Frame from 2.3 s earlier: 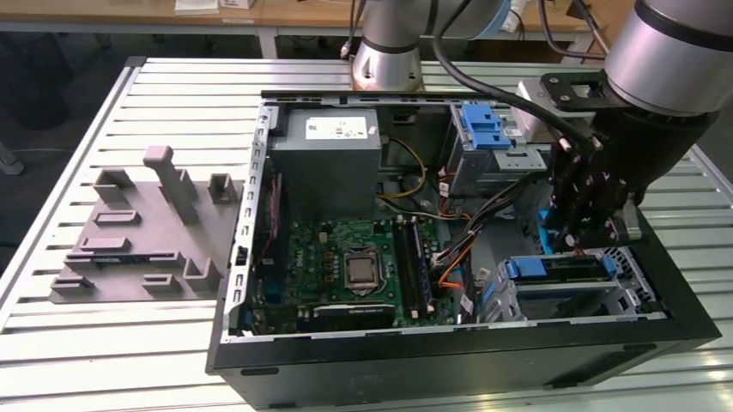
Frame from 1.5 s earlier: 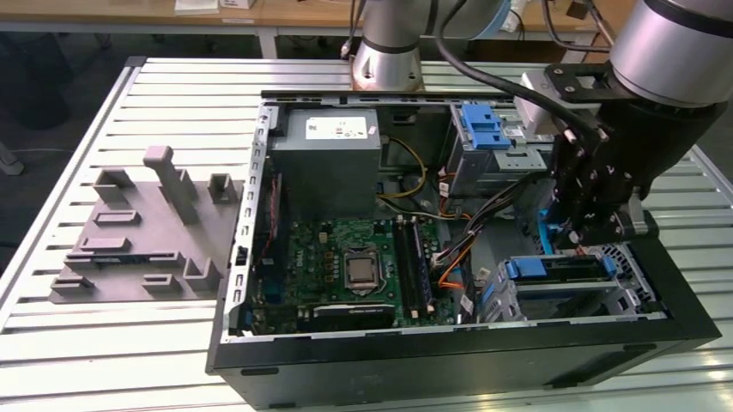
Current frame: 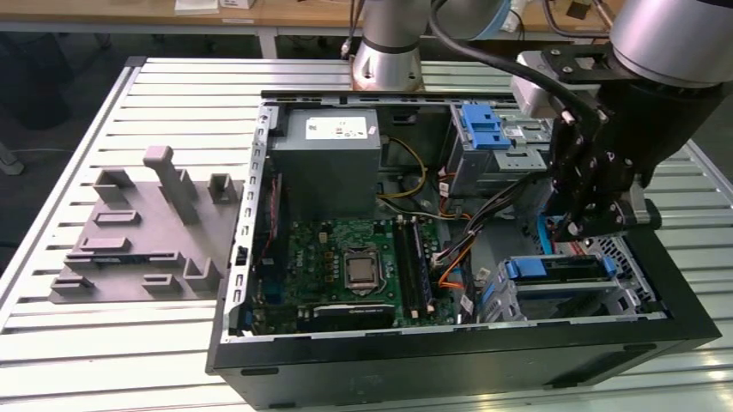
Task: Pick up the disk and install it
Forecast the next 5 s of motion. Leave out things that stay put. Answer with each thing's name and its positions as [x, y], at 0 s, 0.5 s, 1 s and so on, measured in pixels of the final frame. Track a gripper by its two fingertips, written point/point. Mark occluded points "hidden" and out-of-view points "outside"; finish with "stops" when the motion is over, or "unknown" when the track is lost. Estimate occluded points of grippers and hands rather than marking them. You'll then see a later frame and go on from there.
gripper: [555, 212]/[565, 235] [556, 211]/[566, 234] [557, 212]/[568, 235] [557, 214]/[567, 237] [559, 226]/[562, 232] [559, 230]/[561, 235] [558, 233]/[560, 238] [558, 233]/[560, 238] [559, 240]/[561, 244] [558, 242]/[560, 246] [557, 245]/[559, 250]

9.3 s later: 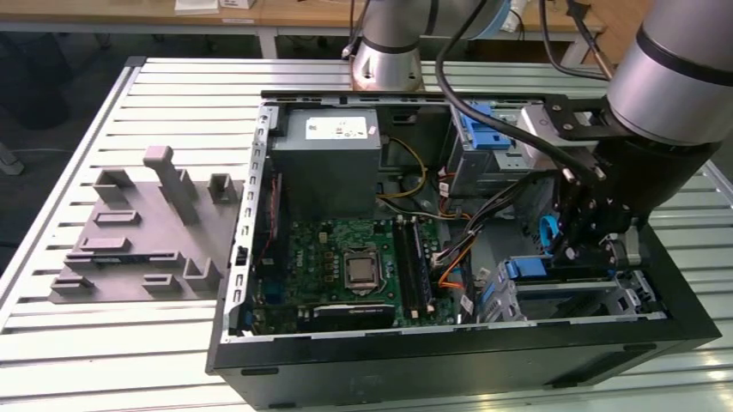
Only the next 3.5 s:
gripper: [560, 253]/[562, 258] [560, 254]/[562, 259] [559, 253]/[562, 260] [557, 245]/[566, 267] [557, 237]/[571, 269] [562, 231]/[576, 263] [564, 234]/[575, 258] [568, 244]/[570, 248]

